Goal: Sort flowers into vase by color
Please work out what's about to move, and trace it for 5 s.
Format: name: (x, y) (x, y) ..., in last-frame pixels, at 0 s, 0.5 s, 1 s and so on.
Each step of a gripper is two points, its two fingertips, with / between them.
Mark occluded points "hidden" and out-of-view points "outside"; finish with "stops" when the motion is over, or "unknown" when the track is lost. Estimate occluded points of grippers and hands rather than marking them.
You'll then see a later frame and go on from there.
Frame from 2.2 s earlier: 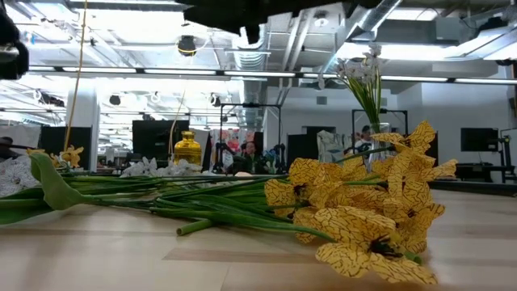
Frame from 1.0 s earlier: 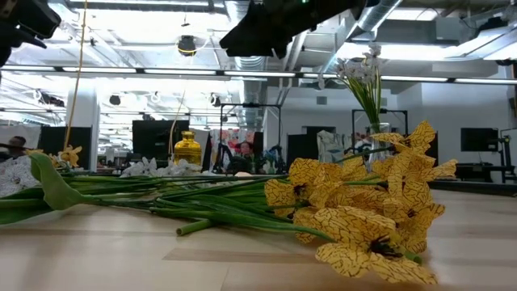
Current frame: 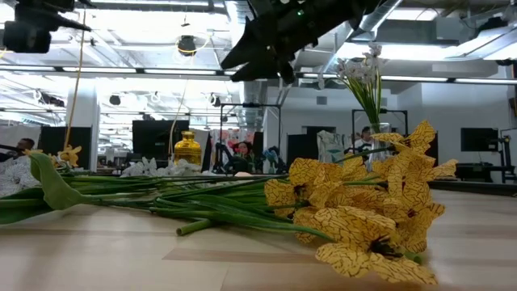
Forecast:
pink tulip: (276, 186) (276, 186) (276, 186) (276, 186) (276, 186) (277, 186) (279, 186) (281, 176) (283, 164) (286, 145) (312, 102)
pink tulip: (44, 198) (44, 198) (44, 198) (44, 198) (44, 198) (44, 198) (44, 198) (48, 200) (53, 202) (57, 204) (77, 222)
yellow flower bunch: (317, 204) (317, 204) (317, 204) (317, 204) (317, 204) (317, 202) (317, 199) (336, 201) (359, 204) (378, 207) (397, 191)
white flower bunch: (101, 181) (101, 181) (101, 181) (101, 181) (101, 181) (101, 181) (101, 181) (105, 179) (109, 176) (116, 171) (158, 158)
yellow flower bunch: (109, 171) (109, 171) (109, 171) (109, 171) (109, 171) (109, 171) (109, 171) (109, 171) (108, 171) (109, 171) (125, 166)
robot's left gripper: (91, 29)/(95, 10) (107, 36)/(109, 18) (148, 25)/(144, 5) (161, 47)/(159, 32) stops
robot's right gripper: (222, 67)/(232, 80) (237, 85)/(250, 100) (264, 111)/(282, 125) (304, 135)/(329, 145) (300, 153)/(326, 165) (281, 186)/(303, 198) (293, 203)/(306, 209) (299, 204)/(300, 205) (280, 177)/(281, 178) (290, 135)/(291, 135) (313, 91)/(313, 91)

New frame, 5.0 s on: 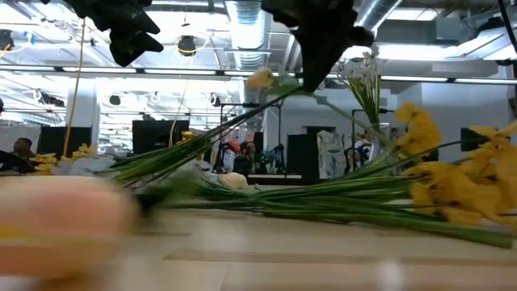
pink tulip: (312, 102) hidden (331, 186) (331, 186) (331, 186) (331, 186) (331, 186) (331, 186) (331, 186) (331, 186) (324, 184)
pink tulip: (77, 222) (183, 219) stops
white flower bunch: (158, 158) (149, 180) stops
yellow flower bunch: (125, 166) (101, 172) stops
robot's right gripper: (313, 91)/(313, 91) (293, 53)/(293, 53) (291, 62)/(292, 62) (296, 80)/(301, 81) (288, 77)/(302, 82) (330, 118)/(349, 114) (325, 155)/(345, 152) (315, 175)/(334, 173) (317, 182)/(336, 179) (324, 194)/(336, 191) (326, 190)/(326, 190)

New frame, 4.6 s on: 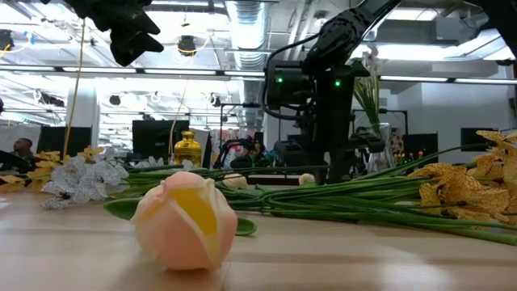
pink tulip: (331, 186) (322, 183) (302, 163) (269, 126) (233, 84) (207, 42) (208, 22) (202, 30) (193, 44) (191, 59) (189, 73)
robot's left gripper: (161, 48)/(157, 34) (161, 48)/(157, 34) (156, 37)/(152, 22) (155, 34)/(151, 19) (155, 34)/(151, 19) (153, 26)/(149, 10) (153, 26)/(151, 12) (158, 25)/(156, 12) stops
robot's right gripper: (325, 193)/(335, 191) (322, 188)/(323, 187) (291, 162)/(292, 162) (260, 122)/(261, 122) (228, 81)/(229, 81) (201, 29)/(202, 29) (206, 11)/(207, 12) (198, 27)/(198, 27) (189, 49)/(190, 50) (190, 53)/(191, 54) (189, 68)/(190, 68)

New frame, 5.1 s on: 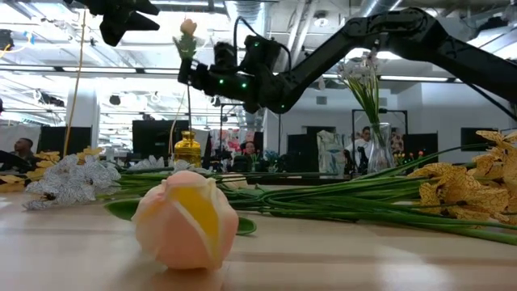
pink tulip: (188, 76) (185, 85) (182, 103) stops
robot's left gripper: (158, 28)/(158, 15) (158, 28)/(158, 16) (158, 28)/(158, 16) (158, 28)/(158, 16) (158, 28)/(158, 16) (157, 23)/(155, 10) (162, 54)/(157, 44) (166, 68)/(162, 60) stops
robot's right gripper: (187, 74)/(188, 74) (183, 82)/(185, 83) (179, 86)/(186, 88) (173, 88)/(186, 92) (196, 84)/(208, 87) (213, 65)/(222, 69) (232, 66)/(239, 72) (254, 71)/(264, 81) (252, 93)/(258, 100) (238, 156)/(243, 156) (235, 180)/(238, 177)

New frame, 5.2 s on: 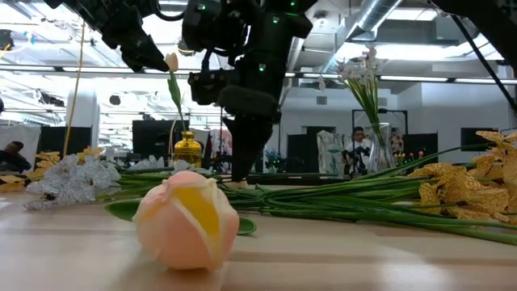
pink tulip: (185, 219) (181, 219) (176, 219) stops
white flower bunch: (141, 181) (152, 170) (172, 145) (216, 74) (255, 20) (296, 5) (326, 4) (356, 2) (372, 5) (380, 11) (389, 16)
robot's right gripper: (238, 180)/(240, 178) (242, 181)/(242, 180) (252, 140)/(252, 140) (288, 62)/(288, 62) (312, 24)/(312, 25) (333, 8)/(333, 8) outside (372, 6)/(372, 6) (378, 17)/(378, 17) (381, 30)/(381, 30) (387, 53)/(388, 53)

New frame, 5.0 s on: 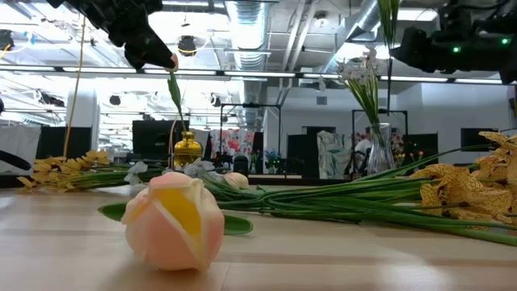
white flower bunch: (389, 16) (387, 24) (385, 39) (384, 59) (383, 79) (384, 89) stops
robot's right gripper: (387, 53)/(388, 53) (386, 60)/(386, 60) (378, 78)/(379, 78) (377, 80)/(378, 80) (378, 82)/(384, 83) (371, 87)/(383, 90) (368, 90)/(382, 90) (367, 79)/(383, 76) (373, 77)/(388, 76) (380, 86)/(393, 86) (386, 89)/(396, 92)

